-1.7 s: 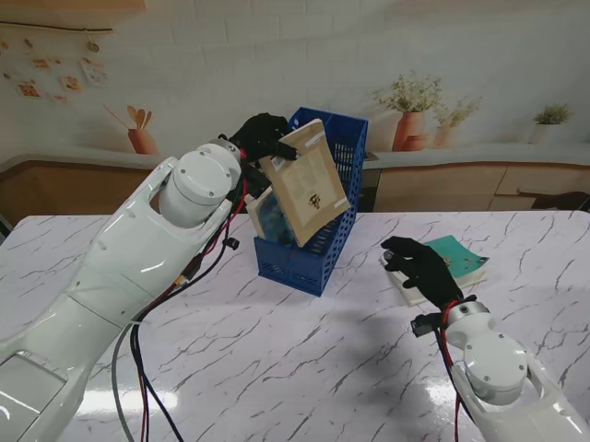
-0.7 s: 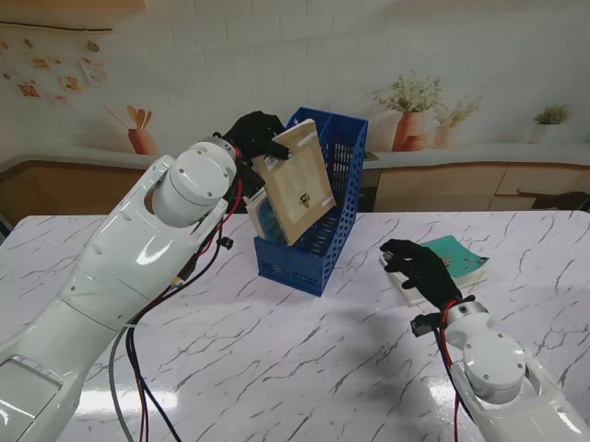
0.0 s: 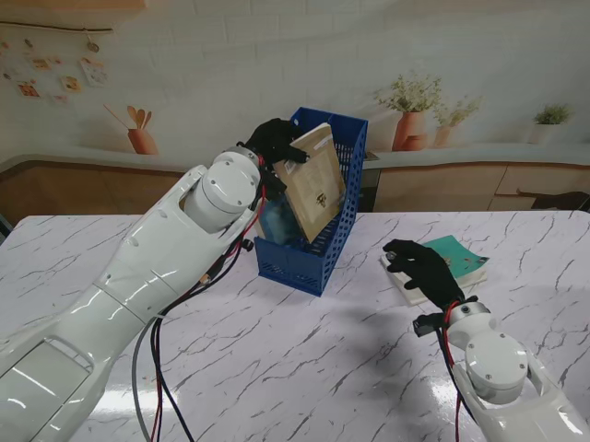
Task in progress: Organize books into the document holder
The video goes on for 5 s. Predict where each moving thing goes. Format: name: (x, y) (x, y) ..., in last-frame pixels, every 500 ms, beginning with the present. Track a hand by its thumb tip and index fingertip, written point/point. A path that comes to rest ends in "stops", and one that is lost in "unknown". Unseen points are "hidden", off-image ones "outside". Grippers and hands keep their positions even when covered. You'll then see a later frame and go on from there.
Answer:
tan book: (311, 182) (312, 195) (311, 209) (312, 217) (313, 219) stops
left hand: (307, 158)/(302, 134) (310, 173)/(306, 149) (310, 192)/(305, 167) (313, 200)/(308, 175) (318, 192)/(312, 172) (323, 184)/(317, 168) (320, 180)/(314, 166) (305, 190)/(304, 174) (286, 219)/(285, 203) (277, 248)/(277, 234) (268, 262)/(268, 248)
right hand: (388, 256)/(383, 248) (390, 256)/(384, 248) (389, 256)/(383, 248) (389, 256)/(383, 248) (388, 257)/(382, 248) (387, 257)/(381, 248) (384, 259)/(380, 249) (381, 260)/(377, 250) (378, 261)/(373, 252) (378, 262)/(374, 254) (391, 252)/(391, 245)

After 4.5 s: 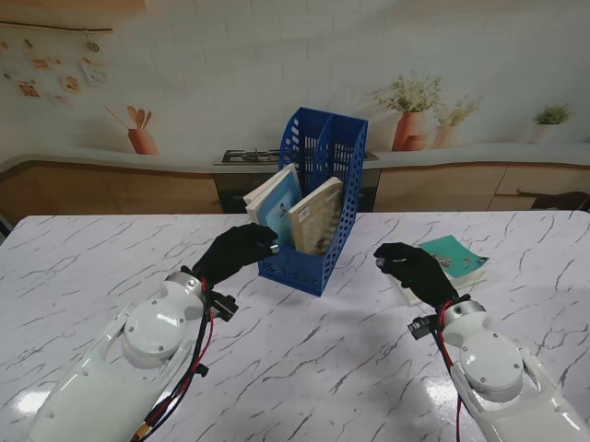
teal and white book: (434, 269) (434, 269) (434, 269) (430, 275) (425, 283) (412, 300) (401, 315) (403, 315) (399, 324) (388, 346) (378, 367)
left hand: (277, 249)/(277, 235) (268, 262)/(268, 249) (267, 269)/(267, 258) (267, 270)/(266, 259) (267, 271)/(266, 260) (266, 271)/(265, 261) (265, 271)/(264, 262) (265, 271)/(264, 262) (268, 277)/(266, 271) (275, 292)/(270, 292) (281, 307)/(275, 312)
right hand: (378, 262)/(374, 254) (391, 252)/(392, 245) (407, 248)/(413, 242) (413, 266)/(420, 262) (418, 289)/(425, 289) (411, 310)/(419, 313) (401, 301)/(408, 306) (401, 285)/(407, 289) (398, 297)/(406, 302) (392, 312)/(404, 322) (387, 326)/(403, 340)

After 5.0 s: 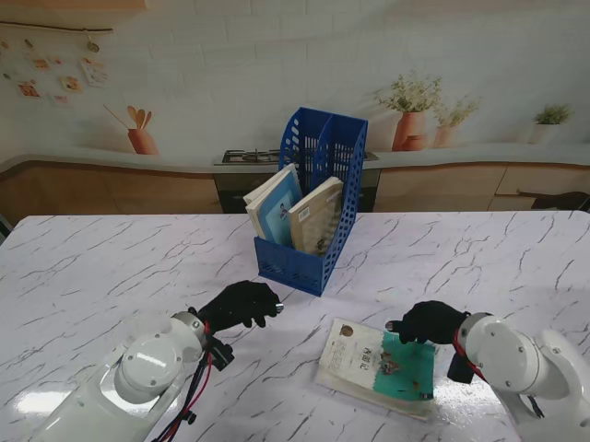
teal and white book: (378, 367) (375, 372) (371, 379) (370, 380) (371, 378) (367, 376) (347, 374) (341, 375) stops
left hand: (281, 307)/(275, 312) (298, 334)/(288, 344) (307, 344)/(302, 356) (311, 353)/(305, 372) (316, 358)/(311, 376) (322, 341)/(327, 331) (308, 334)/(311, 333) (291, 333)/(284, 345) (263, 309)/(260, 302) (275, 310)/(266, 314) (285, 319)/(274, 332)
right hand: (387, 326)/(403, 340) (389, 330)/(405, 345) (383, 339)/(402, 356) (378, 339)/(395, 357) (373, 340)/(390, 358) (366, 342)/(383, 362) (348, 339)/(364, 358) (349, 329)/(366, 345) (359, 323)/(378, 329) (356, 324)/(386, 332) (346, 322)/(371, 335)

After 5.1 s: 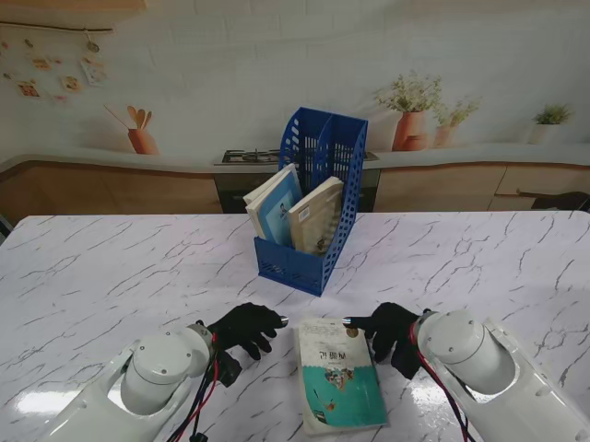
teal and white book: (340, 375) (338, 377) (334, 378) (328, 378) (326, 379) (334, 385) (342, 379) (350, 347) (351, 329) (352, 322) (354, 317)
left hand: (287, 320)/(275, 334) (297, 325)/(289, 343) (298, 323)/(290, 348) (301, 324)/(291, 351) (306, 324)/(297, 339) (304, 320)/(303, 320) (301, 312)/(305, 297) (310, 281)/(316, 253) (325, 278)/(334, 248) (327, 284)/(335, 252) (327, 292)/(332, 256)
right hand: (344, 321)/(368, 335) (344, 322)/(362, 335) (344, 318)/(359, 334) (341, 316)/(353, 334) (333, 323)/(341, 332) (332, 333)/(334, 324) (333, 332)/(330, 309) (340, 301)/(336, 276) (343, 283)/(338, 257) (342, 277)/(338, 251) (342, 273)/(337, 246)

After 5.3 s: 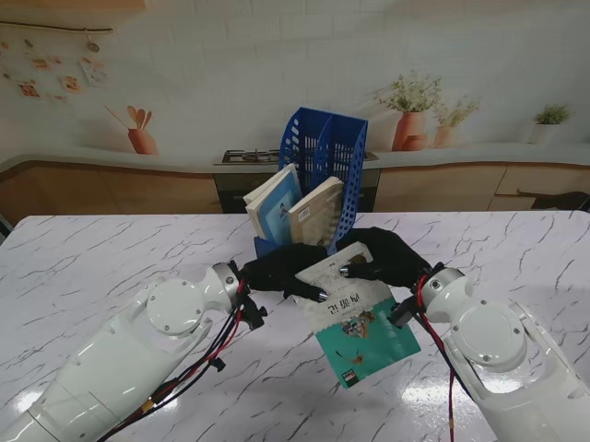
teal and white book: (355, 314) (344, 298) (333, 281) (320, 259) (301, 213) (303, 190) (308, 184) (312, 192) (314, 201) (316, 209) (318, 217)
left hand: (326, 296)/(331, 259) (320, 282)/(323, 245) (313, 267)/(314, 230) (305, 246)/(304, 209) (293, 199)/(291, 163) (298, 175)/(294, 140) (304, 169)/(299, 138) (310, 178)/(306, 148) (314, 188)/(309, 159) (316, 197)/(311, 170) (319, 206)/(313, 181)
right hand: (341, 271)/(336, 244) (360, 258)/(358, 237) (379, 245)/(380, 229) (396, 235)/(399, 224) (402, 242)/(405, 232) (405, 245)/(407, 236) (408, 247)/(410, 239) stops

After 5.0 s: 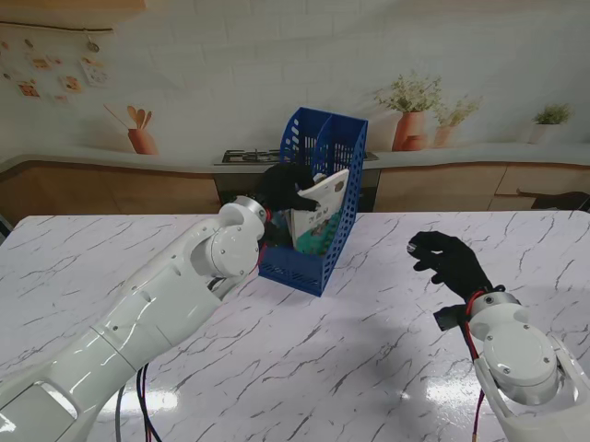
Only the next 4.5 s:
left hand: (319, 206)/(313, 181) (319, 208)/(312, 185) (319, 206)/(313, 187) (318, 201)/(313, 182) (307, 204)/(303, 181) (284, 231)/(281, 211) (267, 260)/(264, 245) (262, 277)/(260, 264) (260, 280)/(257, 268) (258, 282)/(255, 270)
right hand: (408, 248)/(409, 241) (408, 248)/(409, 241) (408, 248)/(409, 241) (404, 248)/(405, 241) (396, 249)/(397, 242) (378, 260)/(378, 252) (363, 273)/(362, 266) (363, 280)/(364, 273) stops

